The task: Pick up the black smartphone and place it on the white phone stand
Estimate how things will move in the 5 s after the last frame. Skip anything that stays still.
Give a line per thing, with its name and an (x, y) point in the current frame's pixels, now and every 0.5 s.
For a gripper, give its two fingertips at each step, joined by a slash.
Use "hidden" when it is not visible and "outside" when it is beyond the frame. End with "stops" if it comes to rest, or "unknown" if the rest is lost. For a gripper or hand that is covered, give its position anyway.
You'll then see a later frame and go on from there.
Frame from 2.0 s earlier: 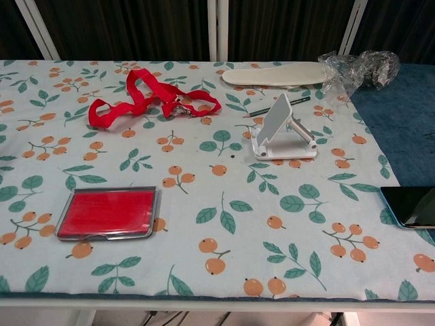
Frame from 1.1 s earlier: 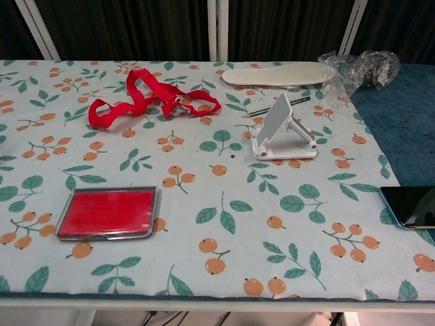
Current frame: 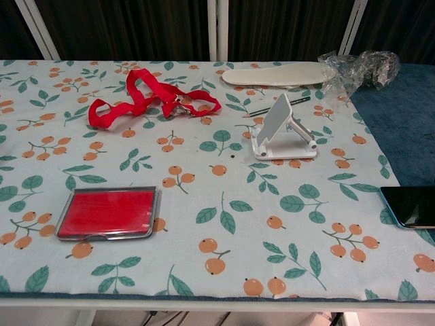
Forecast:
black smartphone: (420, 207) (420, 207) (420, 207) (416, 202) (415, 193) (418, 181) (417, 114) (394, 19) (333, 7) (306, 29) (290, 48)
black robot gripper: outside outside outside (431, 181)/(434, 221) (433, 170)/(434, 211) outside outside outside outside outside (285, 10)/(319, 20)

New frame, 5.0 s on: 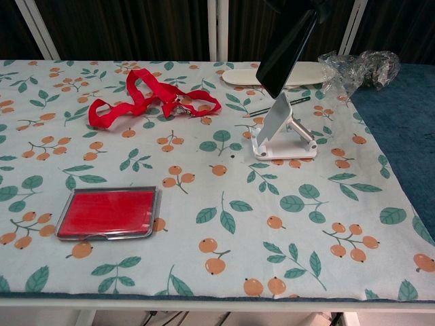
black smartphone: (290, 48) (290, 62) (292, 70) (293, 78) (289, 88) (284, 93) (283, 96) (284, 99) (286, 100) stops
black robot gripper: (285, 10)/(319, 20) (284, 28)/(316, 40) (285, 40)/(316, 54) (286, 52)/(315, 67) (284, 61)/(310, 76) (281, 68)/(304, 84) (280, 73)/(303, 89) (282, 76)/(305, 92) (284, 78)/(307, 95) (286, 79)/(310, 96) (283, 73)/(315, 101)

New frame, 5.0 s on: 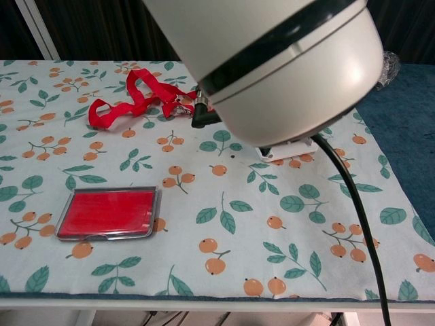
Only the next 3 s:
black robot gripper: (283, 73)/(315, 101) (282, 69)/(319, 103) (285, 55)/(323, 87) (296, 29)/(330, 55) outside outside outside

